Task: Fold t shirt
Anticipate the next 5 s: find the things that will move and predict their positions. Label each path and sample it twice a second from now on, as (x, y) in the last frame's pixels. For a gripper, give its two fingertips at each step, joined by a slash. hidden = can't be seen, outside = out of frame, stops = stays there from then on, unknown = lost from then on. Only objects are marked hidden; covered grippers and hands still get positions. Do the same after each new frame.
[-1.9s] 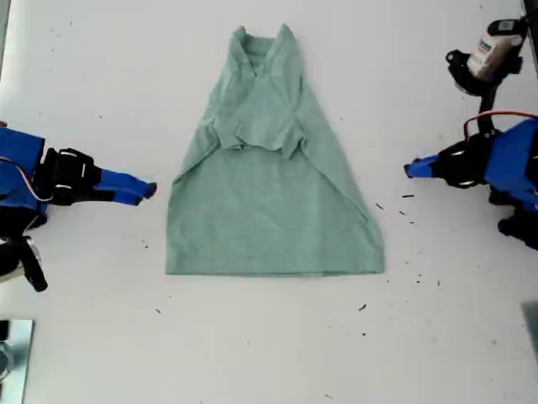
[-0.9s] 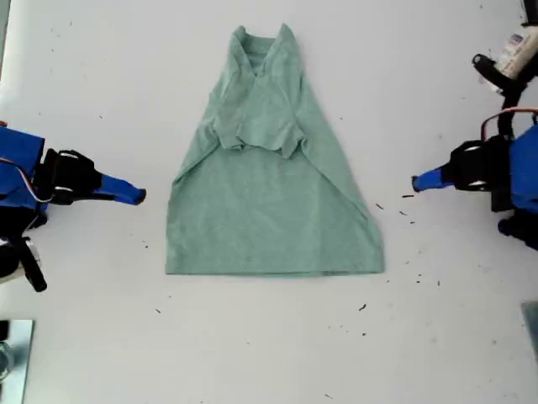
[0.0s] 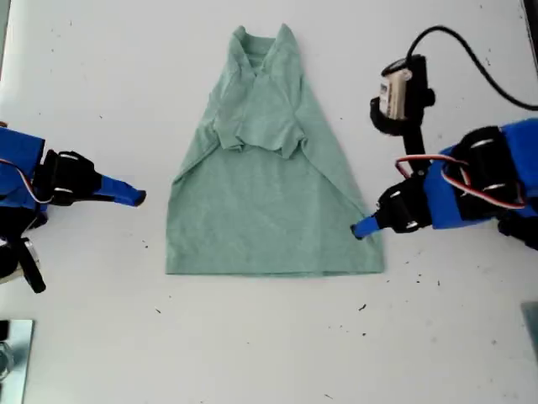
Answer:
green t-shirt: (268, 178) (276, 180) (281, 180) (275, 178) (274, 178) (274, 178) (274, 178) (274, 178) (274, 178) (265, 179) (275, 171)
robot's left gripper: (141, 203)/(141, 203) (141, 203)/(141, 203) (141, 203)/(141, 203) (140, 207)/(140, 207) (140, 207)/(140, 207) (139, 208)/(139, 208) (145, 238)/(145, 238) (177, 256)/(196, 257) (196, 256)/(213, 257) (185, 249)/(185, 249) (233, 245)/(233, 245)
robot's right gripper: (385, 214)/(360, 224) (389, 220)/(385, 222) (381, 210)/(378, 212) (319, 221)/(306, 229) (369, 200)/(351, 211) (420, 200)/(418, 201) stops

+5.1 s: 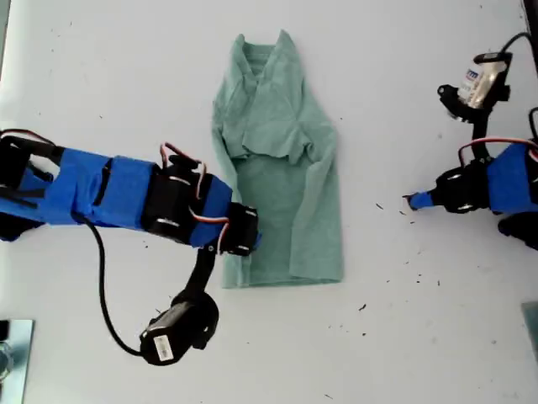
green t-shirt: (278, 169) (279, 169) (280, 169) (280, 169) (280, 169) (280, 169) (279, 169) (275, 184) (264, 224) (255, 191) (253, 174)
robot's left gripper: (254, 248)/(254, 248) (264, 249)/(272, 253) (216, 223)/(219, 225) (166, 218)/(166, 218) (175, 254)/(192, 264) (221, 275)/(243, 287) (238, 265)/(253, 270) (245, 273)/(246, 273) (224, 343)/(225, 343) (237, 228)/(238, 229) (218, 139)/(240, 139)
robot's right gripper: (418, 200)/(415, 201) (418, 200)/(415, 201) (416, 203)/(414, 203) (420, 202)/(418, 202) (364, 225)/(336, 239) (342, 246)/(316, 261) (341, 254)/(323, 263) (328, 265)/(326, 266) (329, 308)/(327, 310) (285, 182)/(283, 183) (280, 115)/(249, 133)

